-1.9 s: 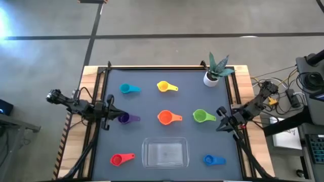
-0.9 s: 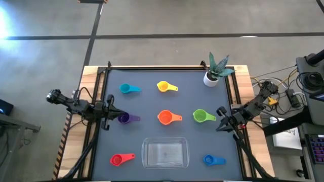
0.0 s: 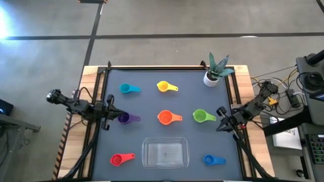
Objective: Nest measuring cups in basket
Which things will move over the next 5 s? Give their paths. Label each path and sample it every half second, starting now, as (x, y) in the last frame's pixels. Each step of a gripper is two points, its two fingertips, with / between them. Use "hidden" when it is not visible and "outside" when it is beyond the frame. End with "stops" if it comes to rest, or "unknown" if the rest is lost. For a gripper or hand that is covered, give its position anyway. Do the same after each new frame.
robot's right gripper: (215, 132)/(215, 132) (215, 132)/(215, 132) (215, 132)/(215, 132) (215, 132)/(215, 132) (215, 132)/(215, 132) (215, 132)/(215, 132) (215, 132)/(215, 132) (215, 132)/(215, 132) (215, 129)/(215, 129) (212, 116)/(212, 116) (205, 118)/(205, 118)

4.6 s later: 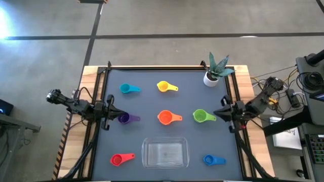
green measuring cup: (204, 116) (204, 116) (204, 116) (204, 116) (204, 116) (204, 116) (204, 116) (202, 116) (196, 117) (184, 117) (171, 117)
robot's right gripper: (209, 116)/(209, 116) (205, 119)/(205, 119) (207, 122)/(208, 116) (211, 118)/(214, 112) (211, 121)/(214, 111) (209, 120)/(212, 110) (208, 121)/(211, 112) (207, 122)/(208, 118) (202, 122)/(203, 119) (187, 118)/(188, 114) (176, 119)/(176, 115)

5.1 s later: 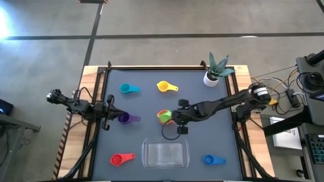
green measuring cup: (169, 117) (169, 117) (169, 117) (169, 117) (169, 117) (168, 118) (167, 118) (167, 117) (167, 114) (171, 110) (182, 103)
robot's right gripper: (174, 118)/(175, 116) (176, 117)/(176, 116) (175, 116)/(176, 111) (168, 122)/(171, 114) (167, 120)/(172, 112) (170, 119)/(170, 112) (170, 115)/(170, 115) (170, 111)/(170, 111) (171, 109)/(171, 109) (171, 109)/(171, 109) (187, 103)/(187, 103)

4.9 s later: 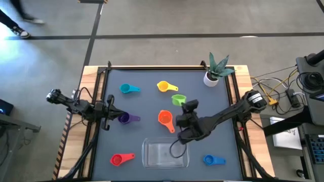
green measuring cup: (180, 103) (190, 104) (195, 106) stops
robot's right gripper: (183, 103)/(183, 103) (194, 106)/(194, 106) (197, 113)/(197, 111) (196, 121)/(198, 114) (195, 118)/(203, 112) (192, 116)/(202, 111) (194, 115)/(205, 111) (200, 112)/(210, 108) (194, 114)/(204, 110) (192, 115)/(203, 110) (194, 113)/(201, 110)

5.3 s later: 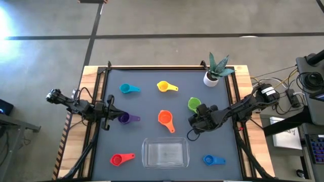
green measuring cup: (195, 107) (195, 107) (190, 108) (180, 110) (176, 111) (174, 113) (172, 114) stops
orange measuring cup: (167, 121) (167, 121) (167, 121) (167, 121) (168, 120) (170, 119) stops
robot's right gripper: (195, 113)/(200, 111) (196, 114)/(200, 112) (192, 114)/(196, 112) (181, 117)/(184, 115) (171, 123)/(174, 120) (172, 124)/(175, 120) (175, 121)/(178, 118) (172, 122)/(178, 115) (170, 124)/(178, 116) (174, 122)/(181, 115) (177, 121)/(180, 117)

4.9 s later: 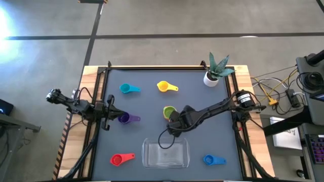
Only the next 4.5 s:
robot's left gripper: (124, 113)/(124, 113) (124, 113)/(124, 113) (124, 113)/(124, 113) (124, 113)/(124, 113) (124, 113)/(124, 113) (124, 113)/(124, 113) (124, 113)/(124, 113) (124, 113)/(124, 113) (122, 109)/(122, 109) (127, 104)/(127, 104)
robot's right gripper: (177, 122)/(180, 117) (179, 119)/(181, 115) (166, 121)/(169, 113) (160, 119)/(162, 110) (160, 117)/(162, 109) (159, 115)/(162, 107) (155, 122)/(157, 114) (156, 124)/(157, 116) (165, 128)/(167, 119) (179, 124)/(181, 115)

